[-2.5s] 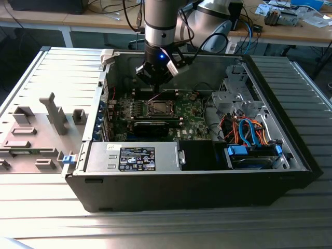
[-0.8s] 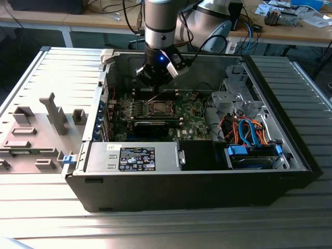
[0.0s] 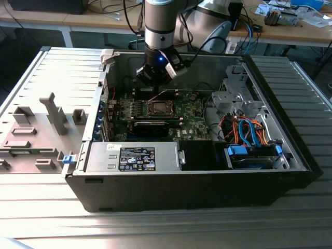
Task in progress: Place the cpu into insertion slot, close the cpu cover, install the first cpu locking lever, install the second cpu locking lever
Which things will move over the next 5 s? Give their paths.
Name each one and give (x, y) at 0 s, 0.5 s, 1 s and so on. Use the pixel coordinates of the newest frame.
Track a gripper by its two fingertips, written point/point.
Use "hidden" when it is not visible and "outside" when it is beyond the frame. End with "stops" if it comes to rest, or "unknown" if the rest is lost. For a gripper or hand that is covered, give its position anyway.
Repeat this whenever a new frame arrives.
gripper: (155, 96)/(155, 96) (155, 98)/(155, 98) (156, 99)/(156, 99) (157, 100)/(157, 100) (158, 101)/(158, 101) (159, 101)/(159, 101) (160, 102)/(160, 102) (161, 102)/(161, 102) (162, 103)/(162, 103) stops

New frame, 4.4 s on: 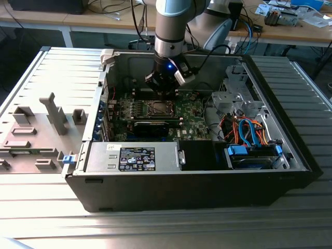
gripper: (163, 103)/(163, 103) (164, 103)/(164, 103) (164, 101)/(164, 101) (164, 98)/(163, 98) (163, 97)/(163, 97) (163, 95)/(163, 95) (163, 95)/(163, 95) (163, 95)/(163, 95) (160, 95)/(160, 95) (155, 95)/(155, 95) (152, 95)/(152, 95)

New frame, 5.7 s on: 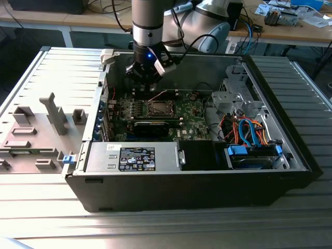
gripper: (147, 95)/(146, 95) (144, 95)/(144, 95) (142, 95)/(141, 95) (140, 95)/(139, 95) (139, 95)/(139, 95) (140, 97)/(140, 97) (141, 99)/(141, 99) stops

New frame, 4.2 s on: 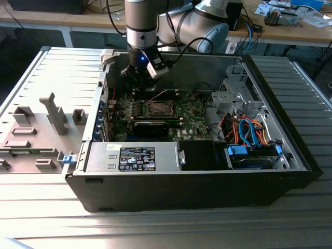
gripper: (141, 99)/(141, 99) (143, 100)/(142, 100) (144, 100)/(143, 100) (145, 102)/(145, 102) (149, 101)/(149, 101) (152, 101)/(152, 101) (156, 101)/(156, 101) (161, 102)/(161, 102) (163, 102)/(163, 102) (165, 102)/(165, 102) (166, 103)/(166, 103)

